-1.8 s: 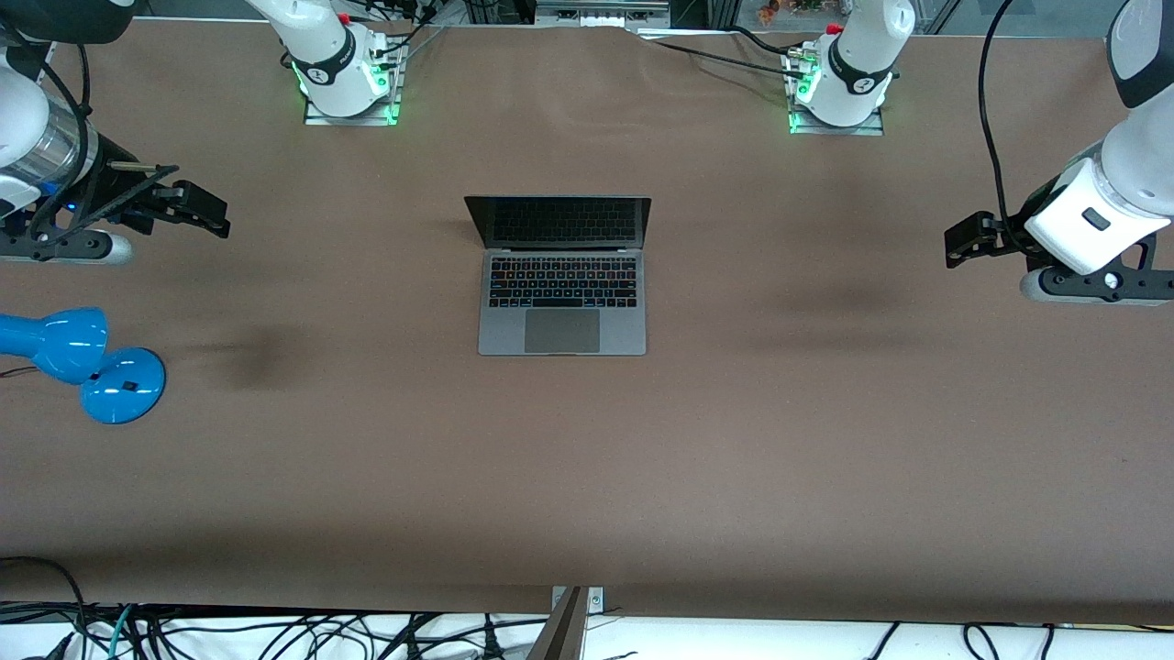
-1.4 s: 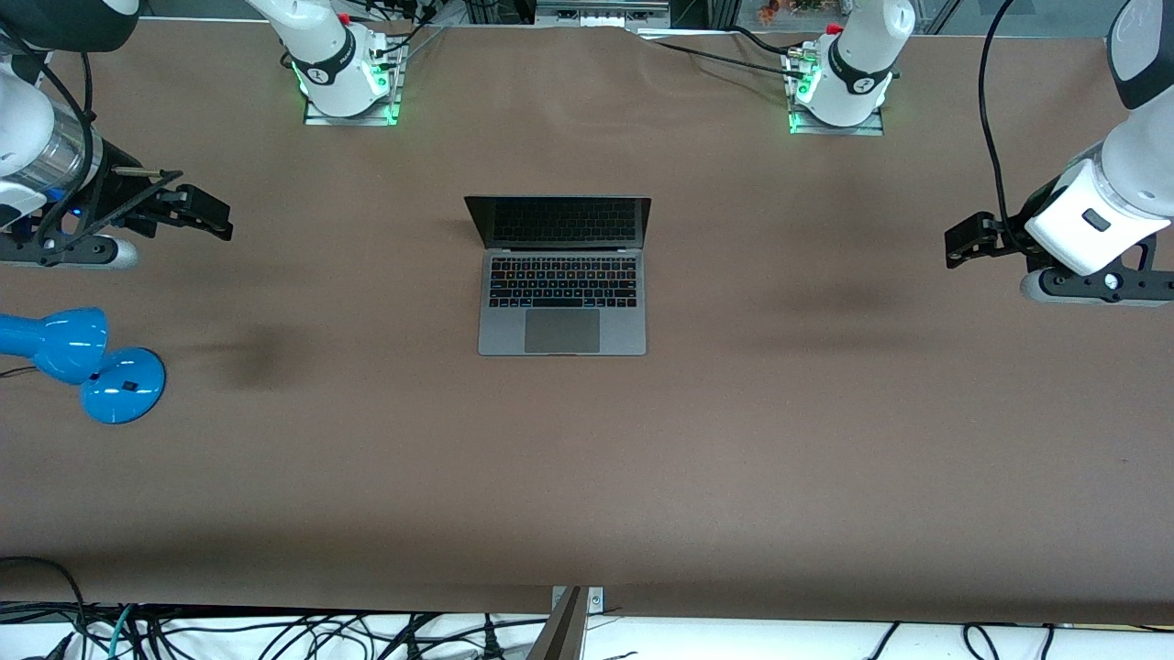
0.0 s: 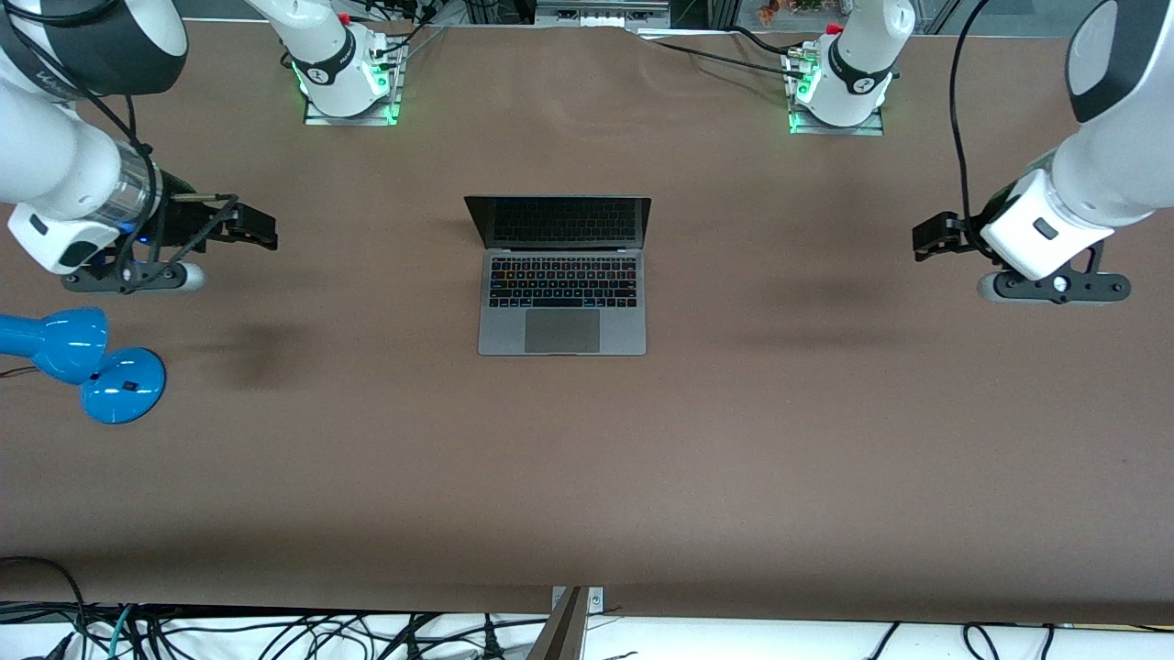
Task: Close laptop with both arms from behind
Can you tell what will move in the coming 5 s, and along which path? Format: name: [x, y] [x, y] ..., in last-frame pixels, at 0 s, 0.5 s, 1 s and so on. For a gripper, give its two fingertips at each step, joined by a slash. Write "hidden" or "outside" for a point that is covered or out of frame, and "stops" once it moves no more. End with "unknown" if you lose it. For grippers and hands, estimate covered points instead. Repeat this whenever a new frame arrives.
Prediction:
robot's left gripper: [920, 254]/[992, 256] [860, 239]/[931, 238] [794, 216]/[861, 212] [723, 160]/[790, 156] [677, 144]/[733, 136] [651, 145]/[669, 141] [645, 168]/[646, 168] [633, 187]/[634, 187] [628, 204]/[628, 204] [628, 214]/[629, 214] [629, 226]/[630, 226]
robot's right gripper: [208, 247]/[274, 244] [289, 242]/[352, 227] [381, 224]/[437, 205] [433, 175]/[463, 168] [474, 162]/[481, 161] [480, 168]/[483, 168] [488, 186]/[491, 186] [485, 197]/[488, 197] [485, 200]/[488, 200] [486, 207]/[489, 206] [487, 215]/[489, 215]

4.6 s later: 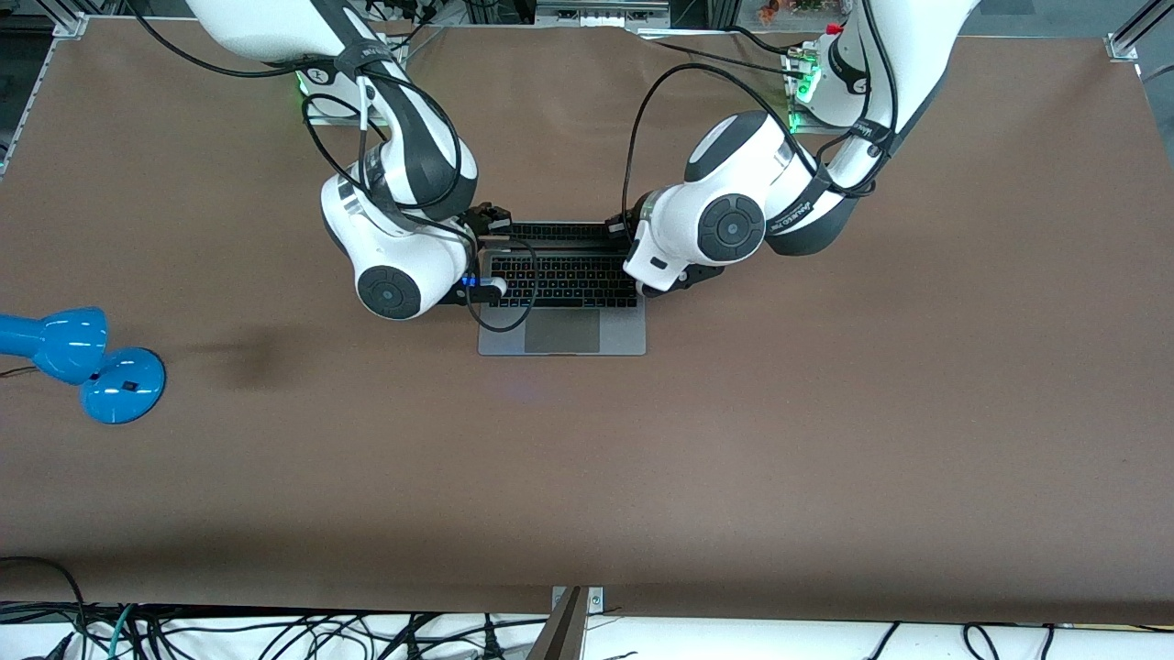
robot's left gripper: [629, 216]/[629, 216] [629, 230]/[630, 230] [631, 249]/[632, 249] [635, 255]/[635, 255] [632, 260]/[633, 260] [630, 267]/[631, 267] [629, 272]/[630, 272] [624, 277]/[624, 277] [622, 283]/[622, 283] stops
robot's right gripper: [486, 208]/[489, 208] [487, 217]/[490, 217] [493, 232]/[496, 232] [496, 241]/[498, 241] [497, 251]/[499, 251] [497, 265]/[499, 265] [493, 277]/[494, 277] [498, 293]/[499, 293] [494, 306]/[494, 306] [489, 312]/[490, 312] [491, 318]/[491, 318]

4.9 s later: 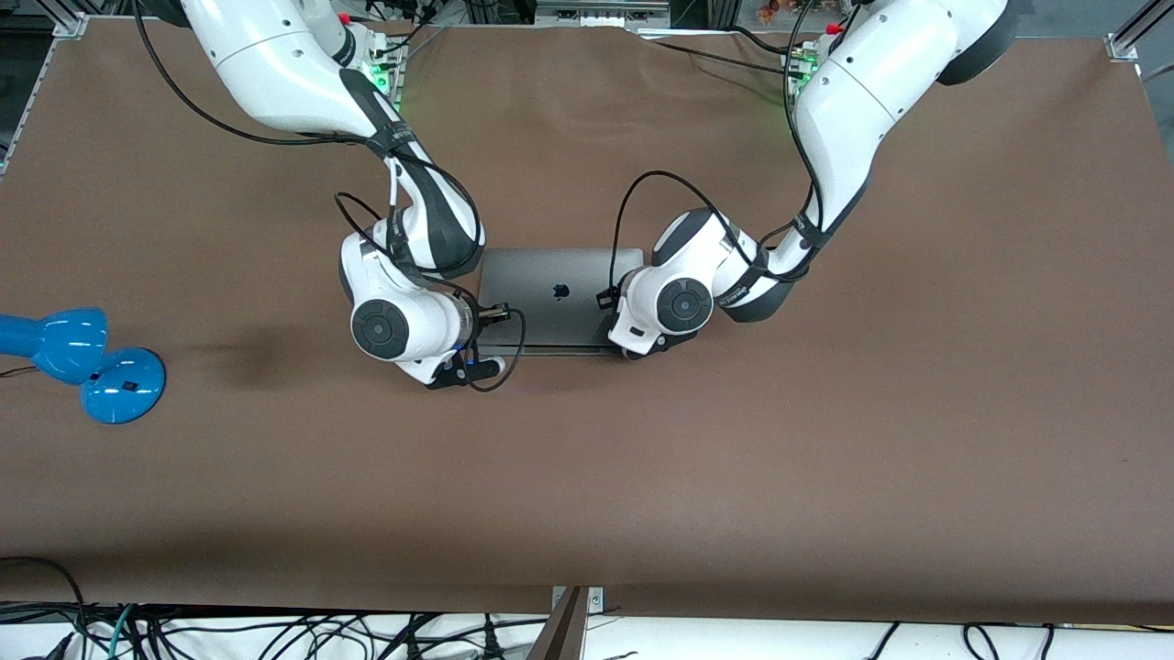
robot's left gripper: [620, 288]/[620, 288] [620, 291]/[621, 290] [620, 292]/[620, 292] [620, 292]/[620, 292] [616, 297]/[624, 294] [607, 308]/[647, 295] [673, 297]/[727, 285] [801, 275]/[866, 271] [901, 275]/[971, 273] [923, 246]/[1000, 244] [970, 221]/[1053, 223]
robot's right gripper: [491, 317]/[491, 317] [488, 326]/[489, 326] [489, 330]/[490, 330] [490, 333]/[491, 333] [487, 340]/[494, 338] [436, 364]/[479, 355] [296, 342]/[352, 342] [191, 302]/[258, 305] [125, 236]/[195, 242] [109, 203]/[182, 209] [105, 230]/[179, 236]

